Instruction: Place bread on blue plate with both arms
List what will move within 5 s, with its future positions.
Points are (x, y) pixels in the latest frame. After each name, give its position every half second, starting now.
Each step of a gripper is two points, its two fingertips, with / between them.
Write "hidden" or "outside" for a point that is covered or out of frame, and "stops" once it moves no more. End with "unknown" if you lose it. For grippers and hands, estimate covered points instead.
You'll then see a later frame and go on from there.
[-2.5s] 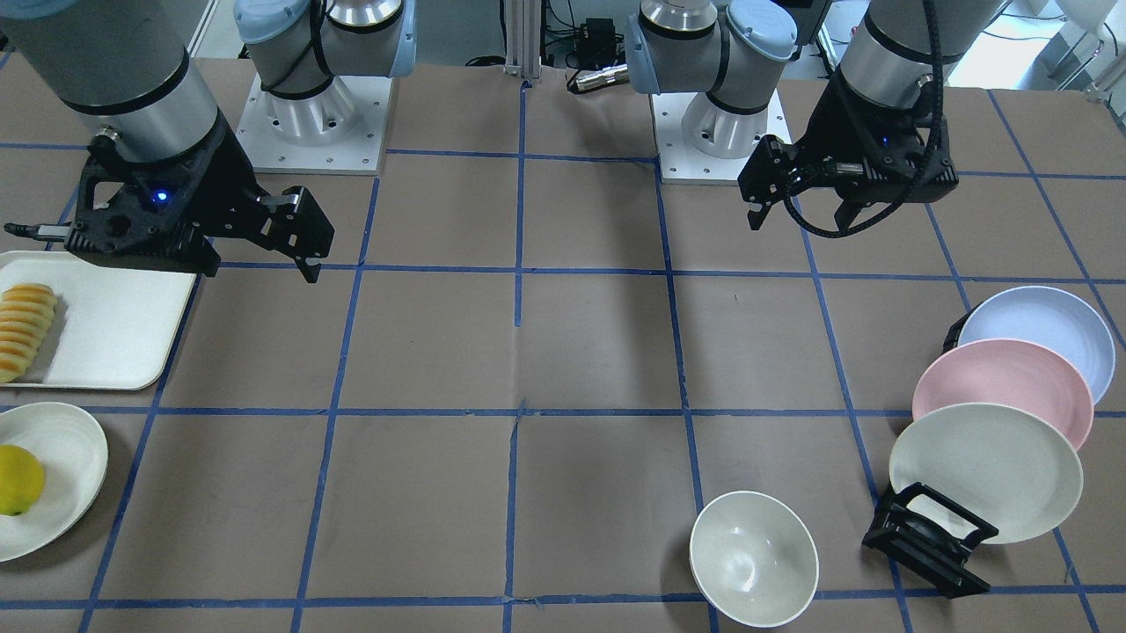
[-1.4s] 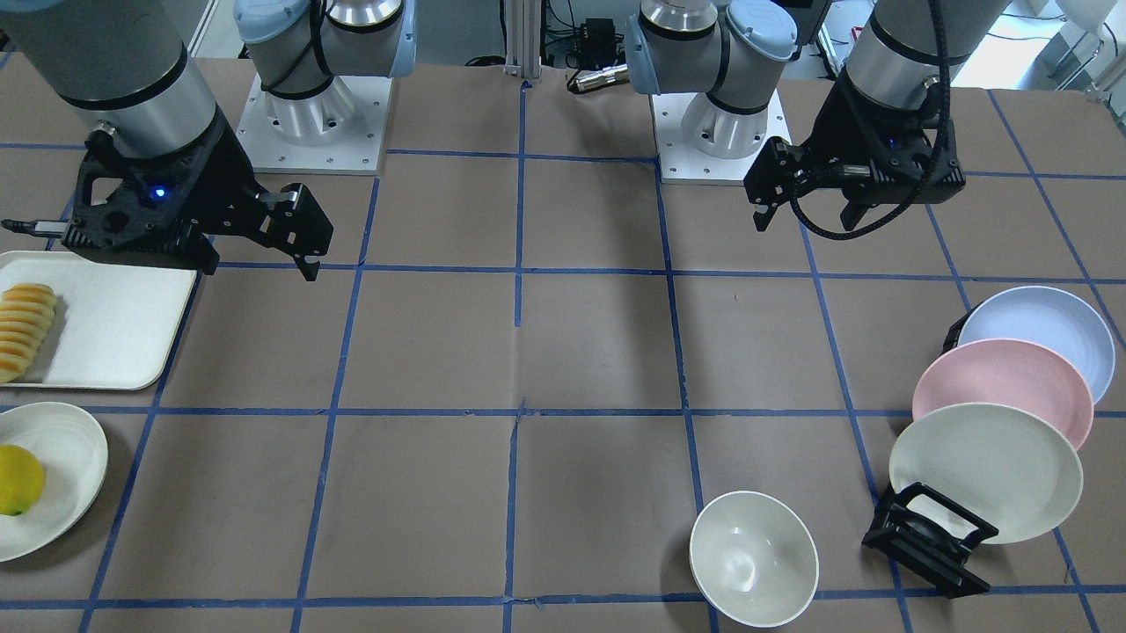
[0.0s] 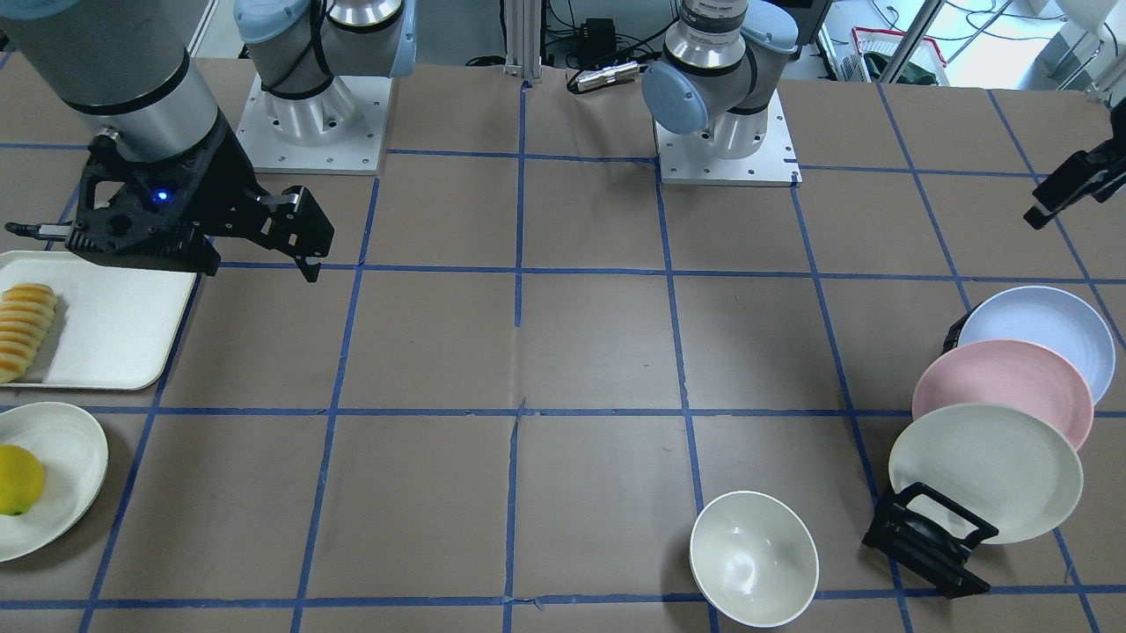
blue plate: (1036, 346) (1036, 346) (1036, 346) (1036, 346) (1032, 345) (1023, 342) (1021, 336) (1022, 330) (1032, 303) (1027, 284) (949, 320)
robot's left gripper: (1087, 200)/(1029, 225) outside/(1091, 242) outside/(1099, 299) (1124, 310)/(1083, 330) (1105, 326)/(1066, 344) (1084, 331)/(1066, 339) (1069, 331)/(1069, 331) (1085, 320)/(1085, 320) (1122, 297)/(1122, 297) (1108, 252)/(1108, 252) (1078, 226)/(1078, 226)

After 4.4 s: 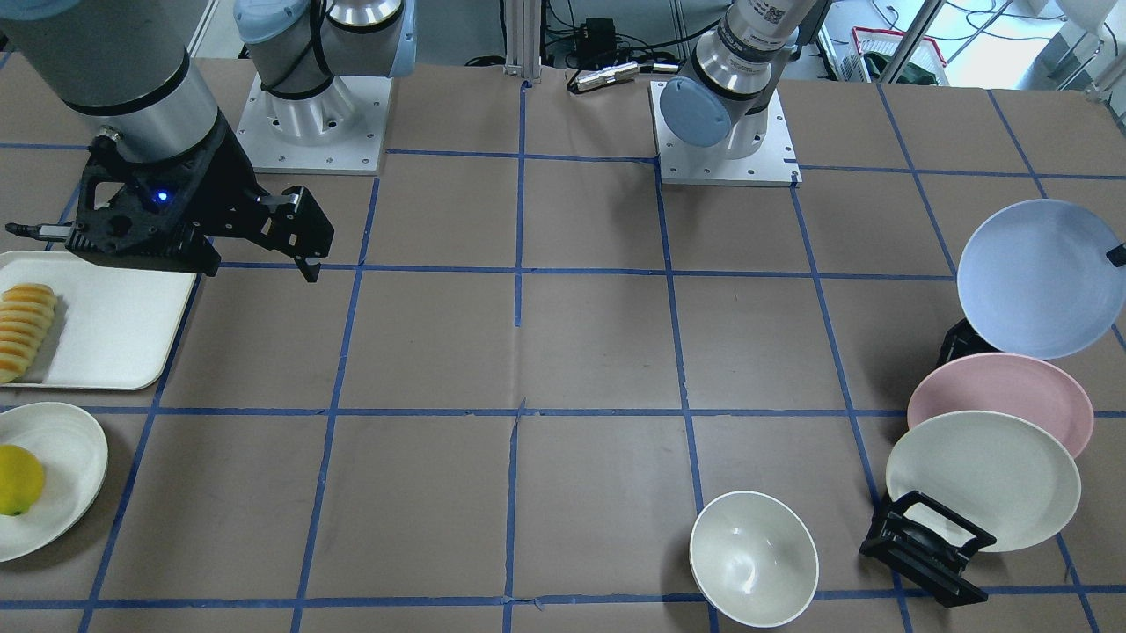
blue plate: (1042, 278) (964, 313) (886, 348) (792, 387) (658, 434) (582, 446) (521, 438) (514, 428) (510, 418) stops
robot's left gripper: (1113, 261)/(1113, 261) (1087, 221)/(1087, 221) (1015, 281)/(1015, 281) (869, 362)/(869, 362) (731, 405)/(731, 405) (650, 424)/(650, 424) (594, 420)/(594, 420) (581, 410)/(581, 410) (580, 403)/(580, 403) (580, 405)/(580, 405) (594, 406)/(570, 411)
robot's right gripper: (311, 274)/(220, 267) (311, 274)/(220, 267) (311, 274)/(220, 267) (305, 275)/(213, 269) (273, 276)/(182, 268) (272, 274)/(182, 265) (271, 275)/(181, 265) (267, 275)/(179, 266) (199, 279)/(114, 274) (120, 294)/(40, 292) (66, 316)/outside

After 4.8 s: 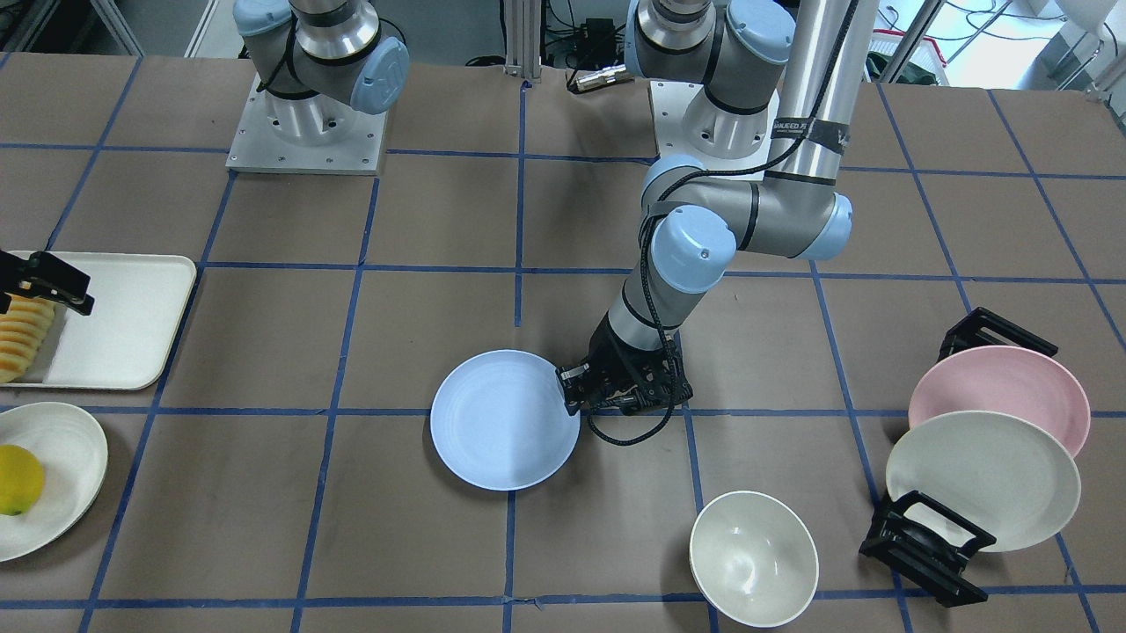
striped yellow bread: (18, 331) (18, 331) (18, 331) (18, 331) (16, 331) (8, 333) (102, 355) (199, 375) (326, 383) (452, 391) (491, 401)
robot's left gripper: (583, 407)/(576, 408) (622, 401)/(568, 413) (726, 397)/(661, 412) (859, 333)/(789, 352) (877, 263)/(802, 281) (865, 248)/(789, 265) (870, 233)/(791, 249) (829, 221)/(747, 229) (805, 216)/(720, 214) (811, 218)/(729, 213) (828, 218)/(746, 214)
robot's right gripper: (87, 307)/(9, 305) (31, 322)/outside (23, 336)/outside (29, 334)/outside (30, 339)/outside outside (8, 346)/outside (210, 381)/(201, 382) (422, 364)/(414, 364) (493, 388)/(486, 388) (508, 404)/(488, 404)

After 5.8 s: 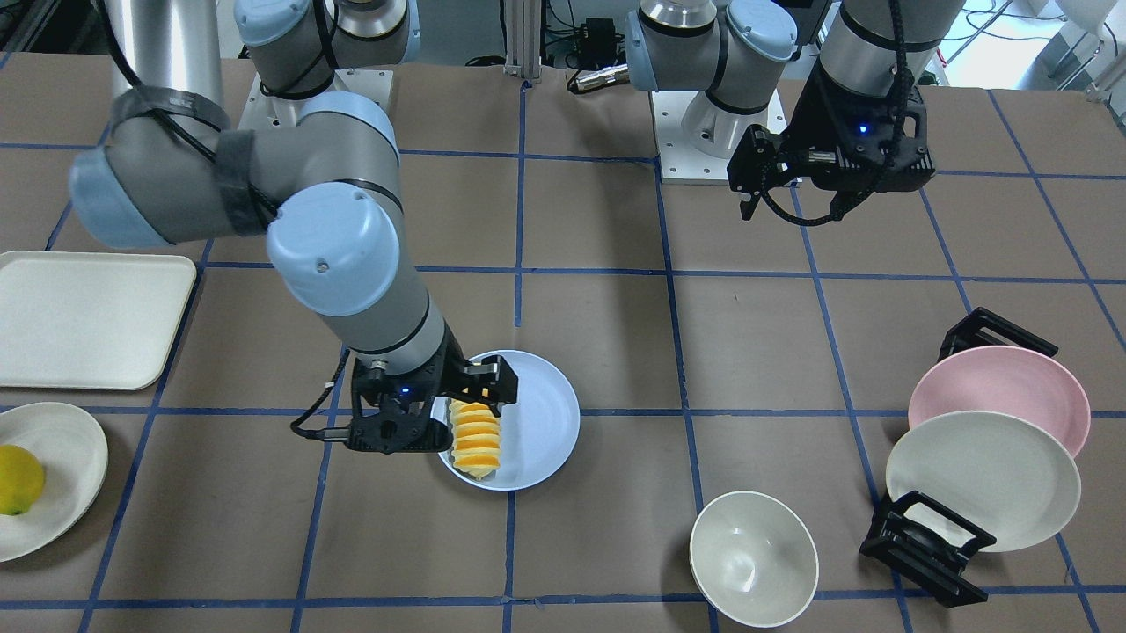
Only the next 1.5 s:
robot's right gripper: (491, 406)/(415, 407) (364, 364)/(269, 368) (311, 326)/(212, 326) (301, 302)/(207, 301)

